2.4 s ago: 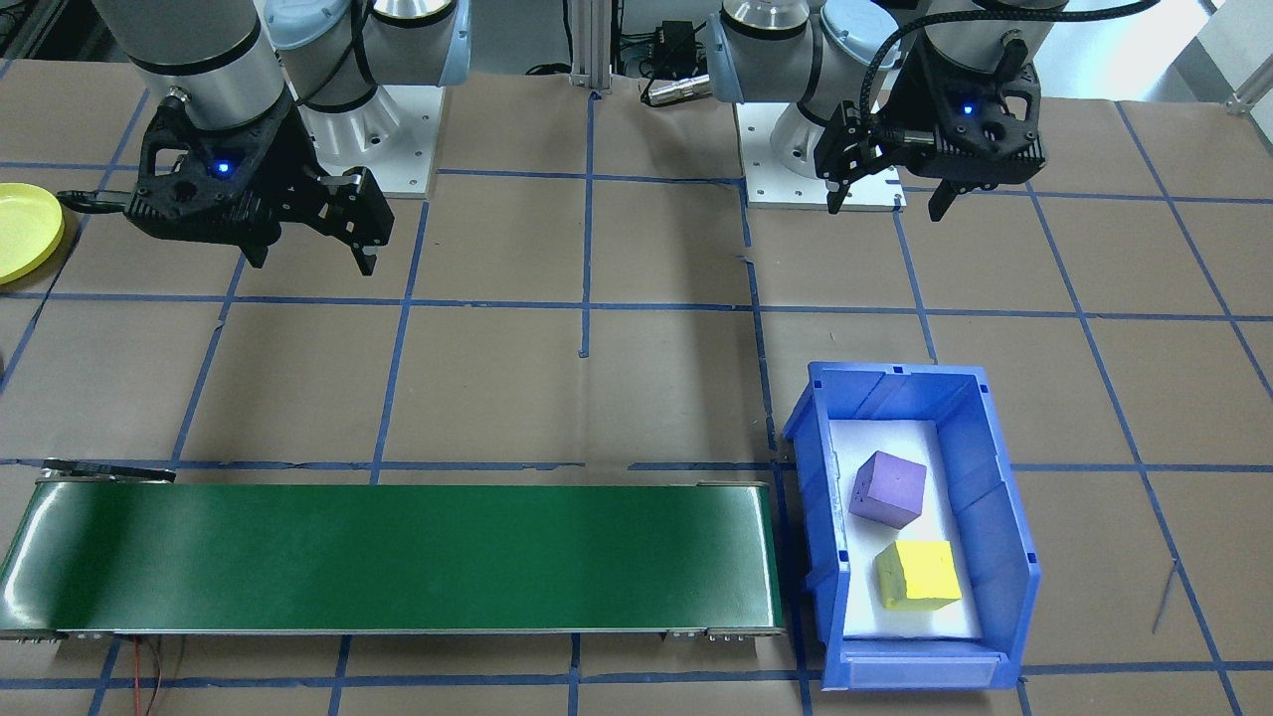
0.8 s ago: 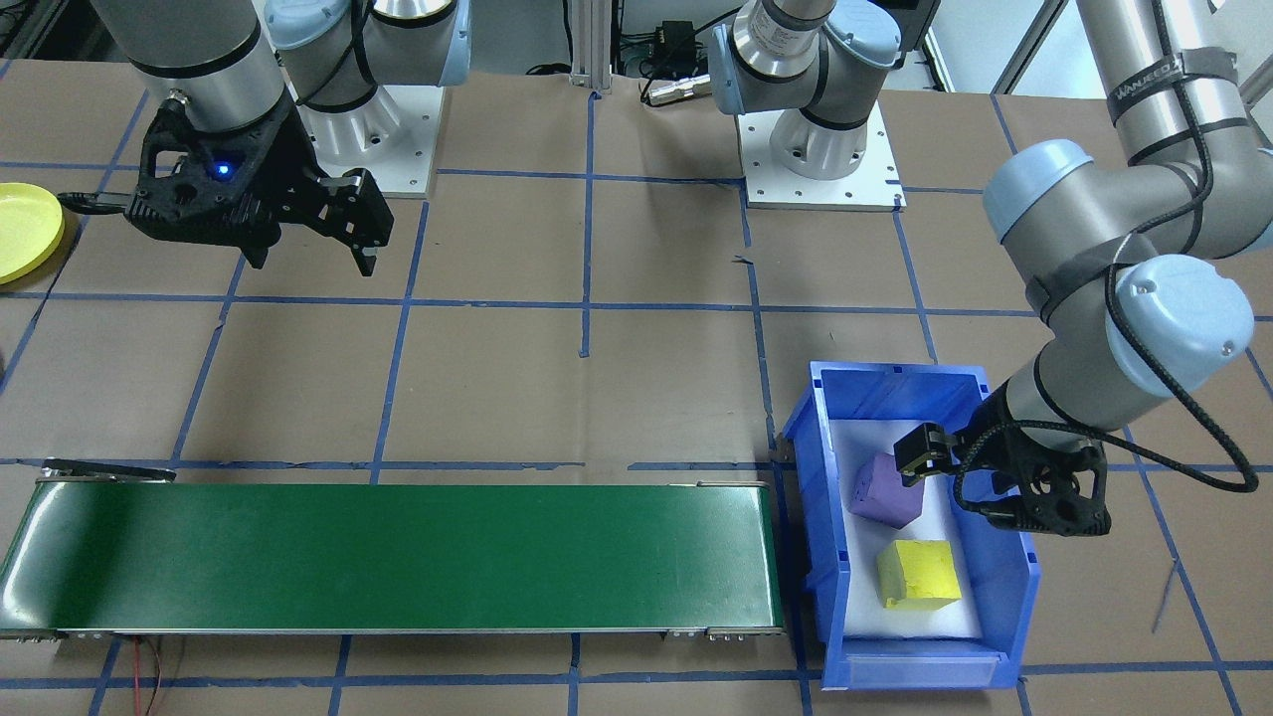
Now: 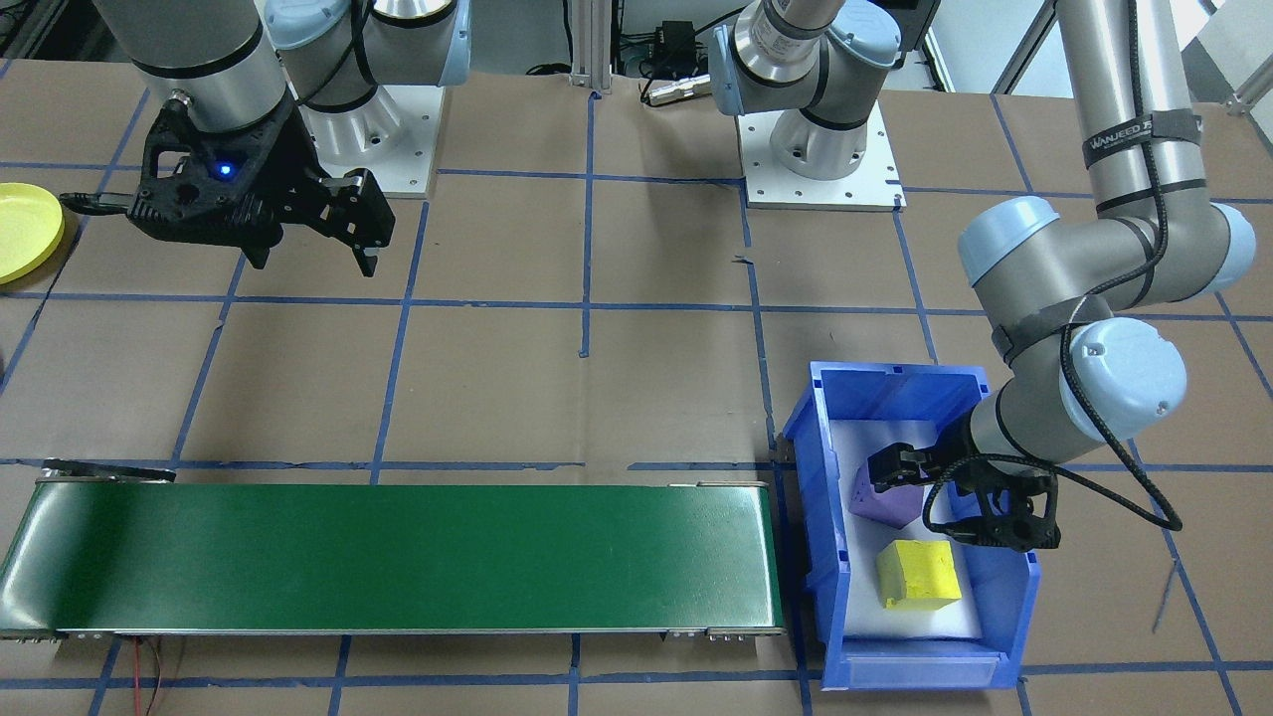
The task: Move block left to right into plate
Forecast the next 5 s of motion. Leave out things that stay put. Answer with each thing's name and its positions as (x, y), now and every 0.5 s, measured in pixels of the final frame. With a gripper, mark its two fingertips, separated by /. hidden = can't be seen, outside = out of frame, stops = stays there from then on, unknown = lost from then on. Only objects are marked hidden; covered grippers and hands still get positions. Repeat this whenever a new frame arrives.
purple cube: (889, 489) (902, 487) (915, 484) (928, 481) (864, 498) (801, 513) (757, 521) (713, 529) (675, 533) (645, 533) (615, 533)
right gripper: (875, 485)/(929, 505) (885, 477)/(941, 500) (895, 470)/(952, 495) (904, 462)/(964, 490) (839, 479)/(898, 504) (778, 494)/(839, 515) (743, 496)/(808, 515) (708, 498)/(777, 515) (754, 512)/(830, 528) (843, 538)/(922, 552) (864, 562)/(934, 570)

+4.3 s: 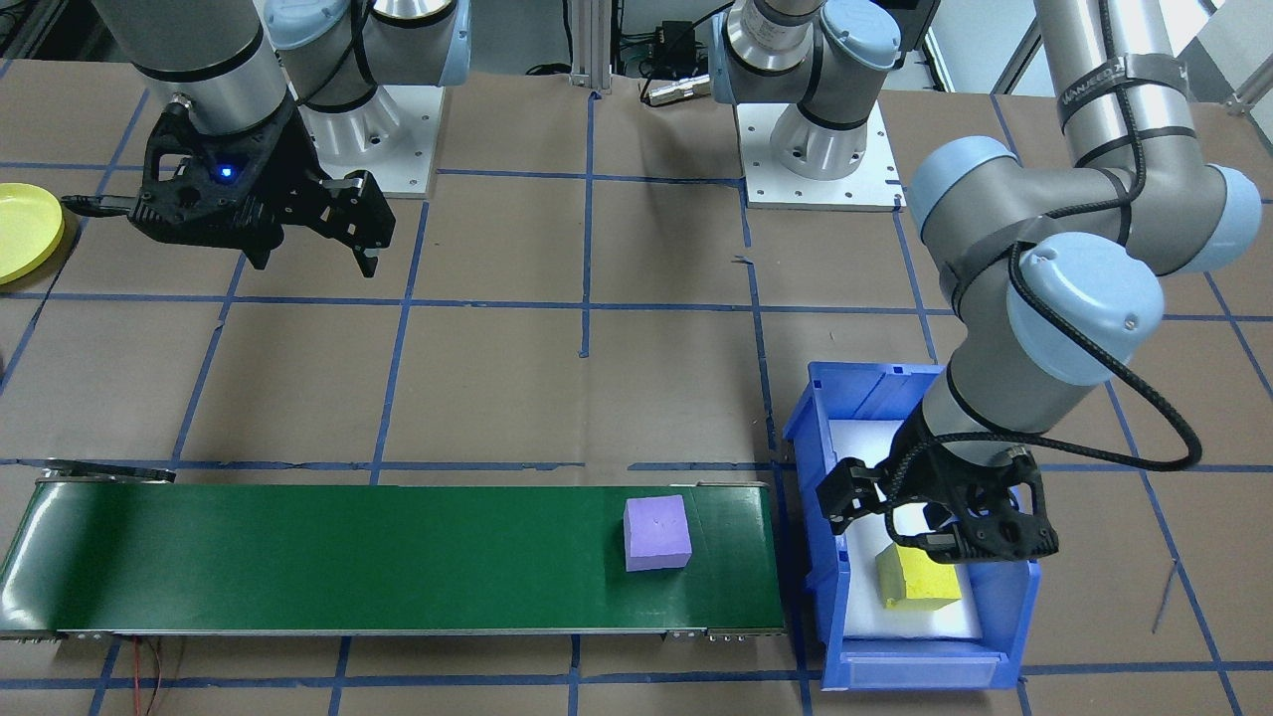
purple cube: (656, 533) (626, 533) (596, 533) (564, 533) (532, 533) (501, 534) (472, 535) (441, 535) (409, 535) (379, 535) (348, 535)
yellow cube: (917, 575) (917, 575) (917, 575) (916, 559) (914, 526) (848, 513) (746, 518) (724, 533) (700, 545) (669, 543) (638, 543)
left gripper: (259, 268)/(368, 276) (259, 268)/(368, 276) (259, 268)/(368, 276) (259, 268)/(369, 276) (260, 268)/(369, 276) (268, 275)/(376, 283) (282, 293)/(388, 301) (303, 345)/(401, 352) (313, 402)/(405, 408) (276, 475)/(369, 480) (196, 509)/(285, 502)
right gripper: (835, 529)/(917, 545) (856, 553)/(930, 563) (877, 577)/(942, 582) (891, 572)/(951, 573) (898, 538)/(955, 537) (833, 525)/(891, 523) (726, 529)/(786, 530) (700, 544)/(761, 545) (686, 532)/(753, 535) (718, 427)/(809, 432) (780, 323)/(880, 324)

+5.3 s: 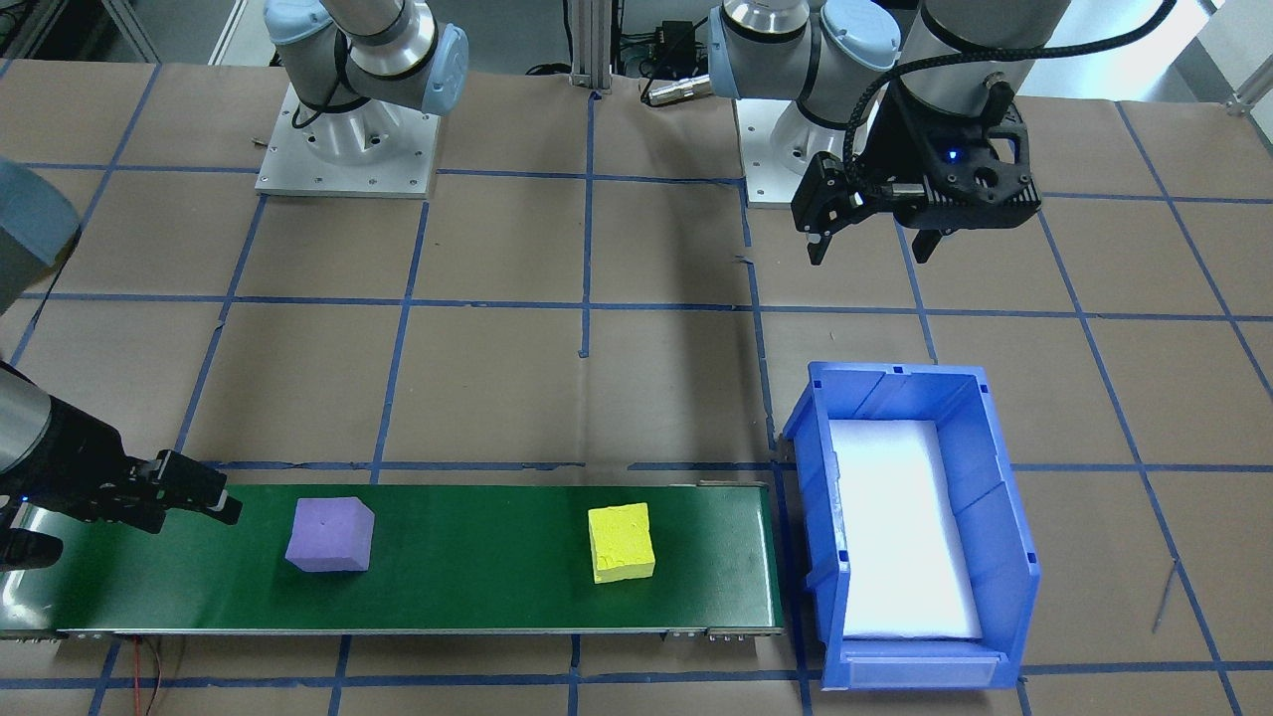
purple cube: (330, 535) (298, 535) (266, 535) (243, 538) (223, 542) (200, 544) (166, 542) hidden hidden hidden hidden
yellow cube: (621, 543) (590, 543) (558, 543) (527, 543) (496, 543) (465, 543) (434, 543) (402, 543) (371, 543) (339, 543) (307, 543)
left gripper: (151, 529)/(237, 515) (176, 533)/(246, 515) (189, 528)/(253, 510) (186, 531)/(250, 514) (180, 537)/(245, 520) (167, 540)/(233, 524) (136, 538)/(204, 521) outside outside outside outside
right gripper: (815, 264)/(921, 263) (833, 241)/(939, 243) (854, 234)/(963, 241) (861, 234)/(971, 242) stops

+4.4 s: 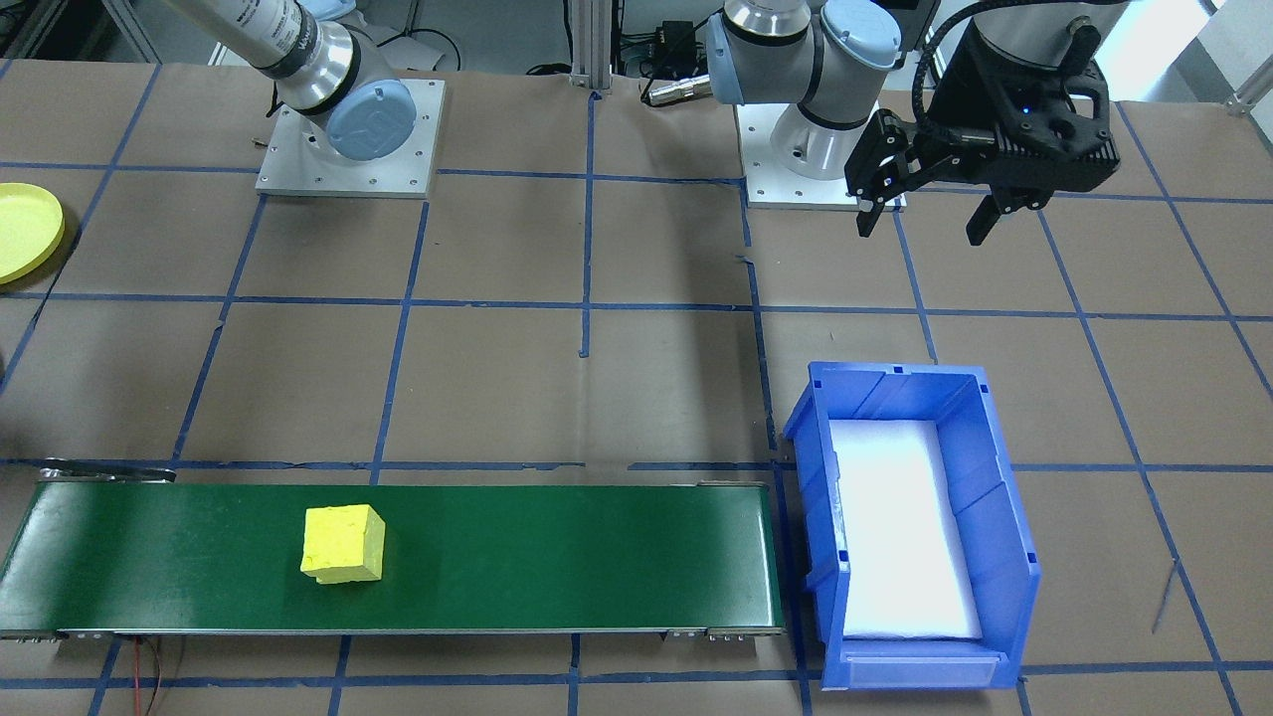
yellow cube: (342, 543) (310, 543) (278, 543) (247, 543) (214, 543) (181, 543) (156, 543) (130, 543) (117, 543) hidden hidden
left gripper: outside outside outside outside outside (86, 533)/(169, 513) (86, 540)/(166, 527) (87, 547)/(163, 540) (88, 551)/(161, 547) outside outside

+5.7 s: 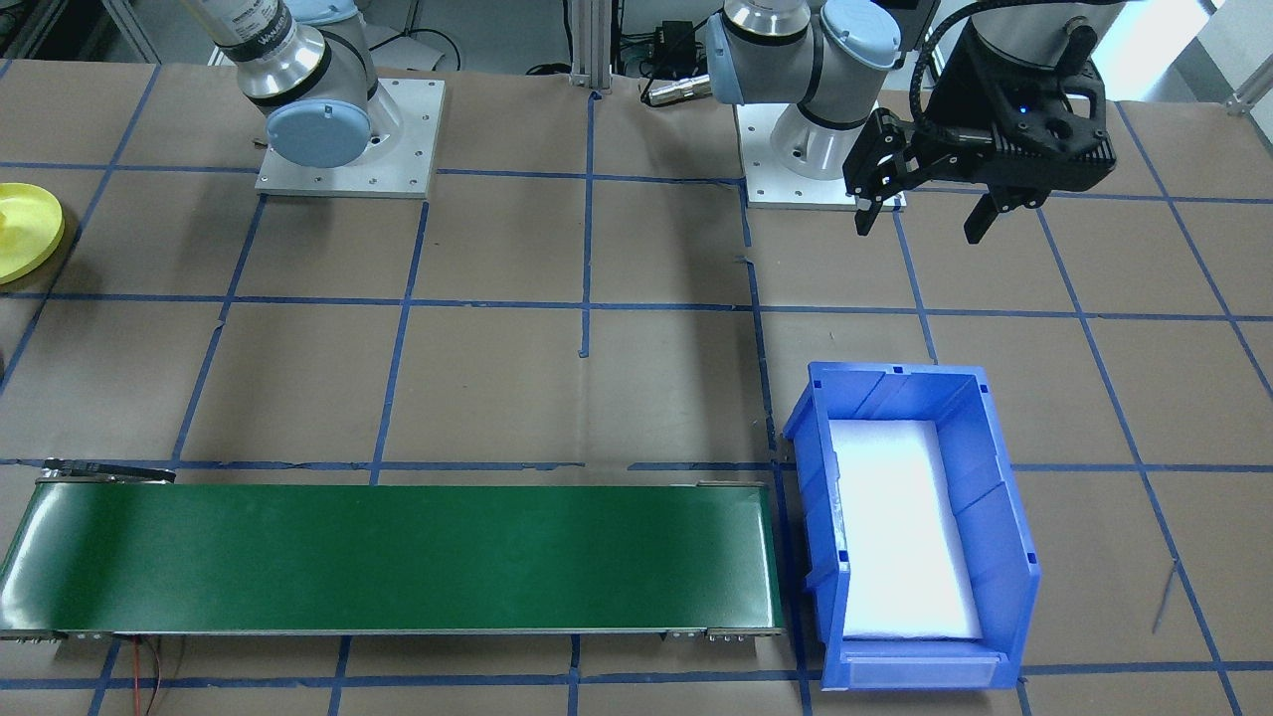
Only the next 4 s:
left gripper: outside outside outside outside outside outside outside (286, 218)/(407, 220) (270, 198)/(387, 206)

